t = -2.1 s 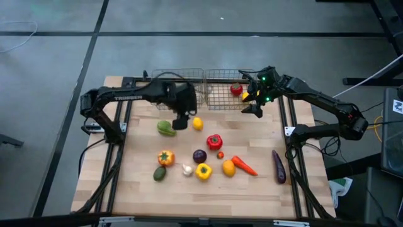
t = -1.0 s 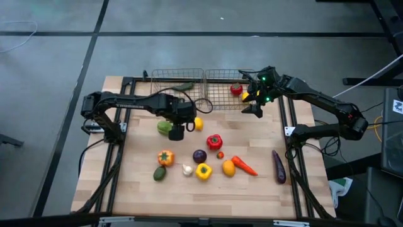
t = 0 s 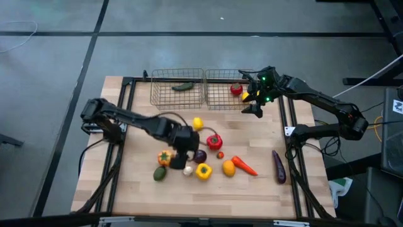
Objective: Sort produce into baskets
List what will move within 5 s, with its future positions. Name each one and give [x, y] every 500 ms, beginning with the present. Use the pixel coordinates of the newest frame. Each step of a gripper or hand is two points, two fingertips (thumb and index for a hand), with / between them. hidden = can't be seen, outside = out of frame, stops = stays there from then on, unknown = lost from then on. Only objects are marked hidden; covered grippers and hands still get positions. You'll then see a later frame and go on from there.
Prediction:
white garlic bulb: [187, 170] hidden hidden hidden hidden hidden hidden hidden hidden hidden [188, 87]
robot's left gripper: [192, 150]/[190, 160] [193, 165]/[190, 174] [191, 167]/[189, 176] [191, 167]/[189, 176] [190, 168]/[189, 175] [191, 166]/[189, 174] [184, 149]/[182, 157] [184, 123]/[182, 130] [183, 96]/[180, 104] [185, 81]/[185, 88] [191, 83]/[194, 89]

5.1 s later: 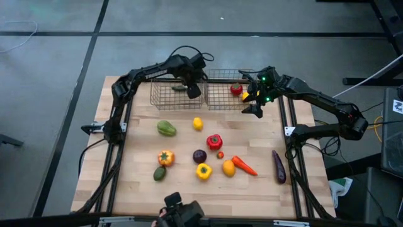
white garlic bulb: [188, 87] [188, 89] hidden hidden hidden hidden hidden hidden hidden [190, 95] [190, 95]
robot's left gripper: [191, 85]/[194, 90] [190, 87]/[193, 92] [190, 85]/[194, 93] [189, 84]/[192, 92] [190, 89]/[192, 97] [199, 110]/[200, 119] [212, 119]/[214, 128] [214, 124]/[218, 137] [213, 128]/[215, 143] [215, 131]/[218, 146] [214, 132]/[219, 146]

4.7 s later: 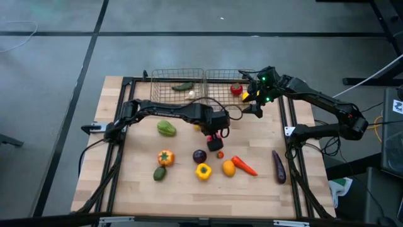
red bell pepper: [214, 142] [214, 142] [214, 142] [214, 142] [214, 142] [214, 142] [214, 142] [214, 142] [215, 141] [212, 127] [208, 114]
robot's left gripper: [214, 131]/[219, 144] [215, 132]/[219, 146] [214, 131]/[217, 146] [214, 131]/[217, 146] [214, 132]/[217, 147] [212, 134]/[216, 149] [213, 134]/[216, 149] [213, 134]/[216, 147] [214, 134]/[217, 146] [213, 131]/[216, 143] [207, 110]/[211, 122]

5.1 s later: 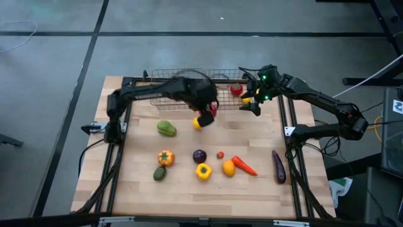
red bell pepper: [208, 111] [190, 81] [184, 83] [182, 90] [182, 92] [181, 94] [180, 96] [179, 96] [178, 96] hidden hidden
robot's left gripper: [204, 104]/[209, 116] [186, 76]/[194, 85] [176, 81]/[185, 88] [178, 88]/[187, 94] [177, 90]/[186, 96] [178, 91]/[187, 97] [179, 88]/[189, 96] [188, 85]/[197, 93] [199, 99]/[201, 111] [191, 125]/[190, 139] [198, 134]/[197, 151]

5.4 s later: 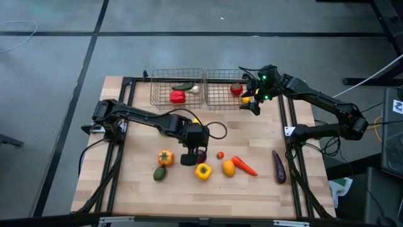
robot's left gripper: [200, 142]/[198, 159] [203, 146]/[199, 162] [202, 146]/[198, 162] [202, 146]/[198, 161] [202, 149]/[198, 165] [203, 150]/[200, 165] [203, 151]/[199, 166] [204, 150]/[201, 166] [204, 151]/[202, 166] [202, 150]/[200, 165] [201, 151]/[200, 162]

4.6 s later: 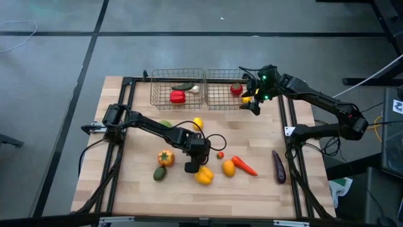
round dark purple onion: [200, 156] [200, 150] [200, 146] hidden hidden hidden hidden hidden hidden hidden hidden
human hand: outside outside outside outside [157, 226]/[159, 223] [155, 225]/[159, 220] [156, 223]/[159, 217] [156, 223]/[159, 216] [155, 222]/[158, 216] [154, 222]/[157, 214] outside
robot's left gripper: [202, 150]/[200, 164] [201, 150]/[200, 161] [201, 130]/[202, 142] [192, 92]/[197, 102] [189, 87]/[195, 96] [190, 89]/[196, 97] [191, 86]/[197, 94] [189, 84]/[196, 92] [190, 85]/[196, 93] [189, 87]/[195, 95] [189, 88]/[196, 97]
robot's right gripper: [240, 107]/[242, 97] [240, 107]/[242, 97] [240, 107]/[242, 98] [238, 112]/[239, 103] [232, 125]/[230, 114] [231, 132]/[229, 119] stops

